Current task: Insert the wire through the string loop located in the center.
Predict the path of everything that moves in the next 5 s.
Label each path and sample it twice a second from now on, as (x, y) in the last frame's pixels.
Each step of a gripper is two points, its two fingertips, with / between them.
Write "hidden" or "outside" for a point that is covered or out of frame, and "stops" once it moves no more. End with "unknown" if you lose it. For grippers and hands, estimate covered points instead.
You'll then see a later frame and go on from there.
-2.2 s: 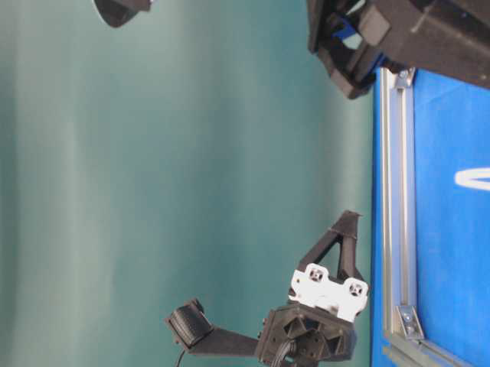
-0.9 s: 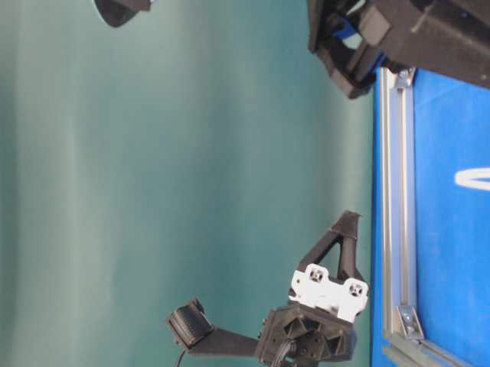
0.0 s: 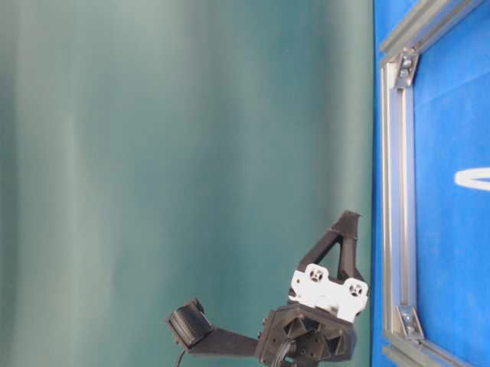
black USB cable: hidden hidden (480, 106) (479, 107) (477, 108) (476, 109) (476, 109) (478, 114) (485, 146) (485, 188) (485, 190)
right gripper: outside outside (469, 50)/(475, 47) (467, 52)/(474, 48) (465, 53)/(472, 49) (464, 54)/(471, 50) (464, 54)/(471, 50) (467, 62)/(473, 58) (478, 110)/(485, 107) (479, 168)/(485, 164) (479, 171)/(485, 167)

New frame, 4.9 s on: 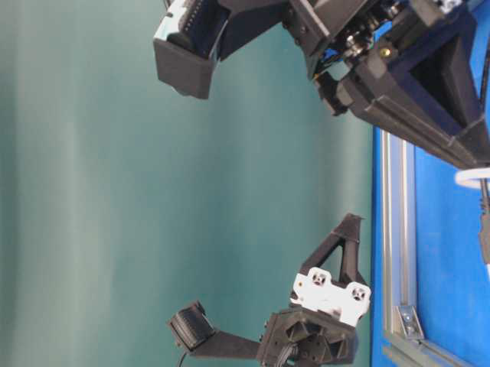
left gripper: (353, 215)/(357, 216) (354, 216)/(358, 218) (391, 221)/(397, 223) (410, 225)/(418, 228) (402, 223)/(434, 233) (435, 222)/(467, 234) (474, 224)/(488, 237) (485, 222)/(488, 234) (485, 224)/(488, 231) (485, 229)/(488, 231) (485, 229)/(488, 231)

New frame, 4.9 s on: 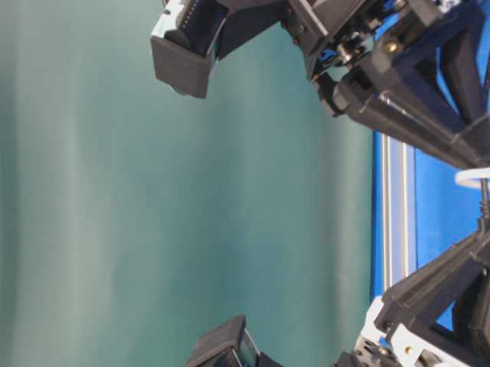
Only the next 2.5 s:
black USB cable: (485, 191) (485, 191) (482, 210) (470, 281) (483, 333) hidden
left gripper: (485, 229)/(488, 231) (485, 229)/(488, 231) (484, 267)/(488, 270) outside outside outside
right gripper: (475, 170)/(488, 163) (462, 168)/(488, 147) (462, 168)/(488, 147) (463, 168)/(488, 147) (466, 166)/(488, 144) (471, 160)/(488, 136)

